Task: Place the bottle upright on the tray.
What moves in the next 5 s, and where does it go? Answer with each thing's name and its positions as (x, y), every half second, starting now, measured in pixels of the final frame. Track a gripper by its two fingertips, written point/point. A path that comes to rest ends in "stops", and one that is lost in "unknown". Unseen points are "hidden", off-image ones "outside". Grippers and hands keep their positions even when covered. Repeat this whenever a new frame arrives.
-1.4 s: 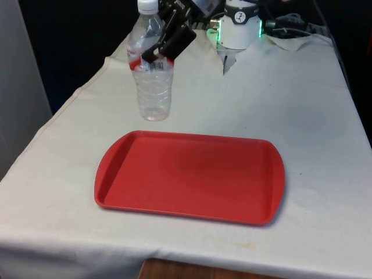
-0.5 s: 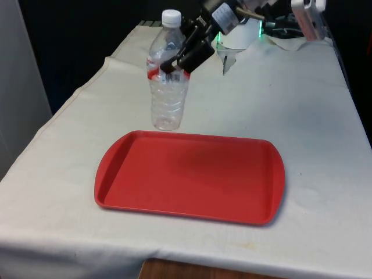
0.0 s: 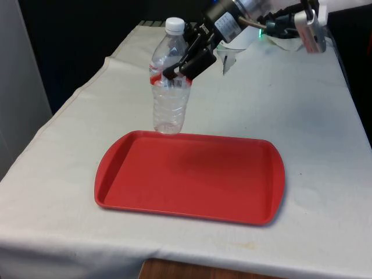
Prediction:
clear plastic bottle: (171, 83) (172, 98) (173, 112) (173, 125) (173, 128) (172, 129) (172, 131) (174, 132) (177, 133) stops
black robot gripper: (166, 75)/(166, 61) (166, 89)/(166, 75) (167, 104)/(167, 89) (167, 117)/(167, 102) (166, 119)/(166, 105) (165, 121)/(165, 107) (164, 123)/(164, 109) (166, 124)/(166, 110) (169, 125)/(169, 110) stops

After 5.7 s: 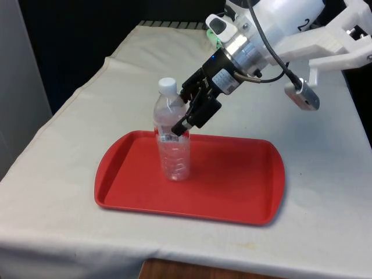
black robot gripper: (175, 133)/(171, 107) (182, 130)/(179, 105) (190, 128)/(186, 104) (200, 125)/(196, 101) (212, 120)/(207, 96) (210, 107)/(206, 84) (211, 103)/(208, 81) (212, 100)/(212, 79) (214, 97)/(215, 77) (214, 92)/(217, 72) (216, 87)/(221, 69)

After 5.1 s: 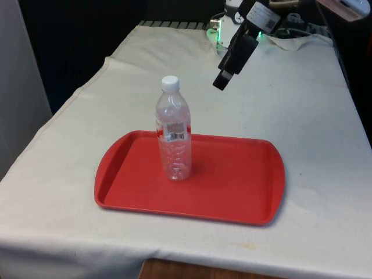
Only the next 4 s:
black robot gripper: (217, 87)/(221, 68) (220, 84)/(226, 65) (223, 78)/(228, 60) (224, 72)/(230, 55) (225, 61)/(232, 45) (226, 51)/(233, 36) (220, 45)/(228, 30) (209, 42)/(217, 28) (197, 37)/(207, 23)

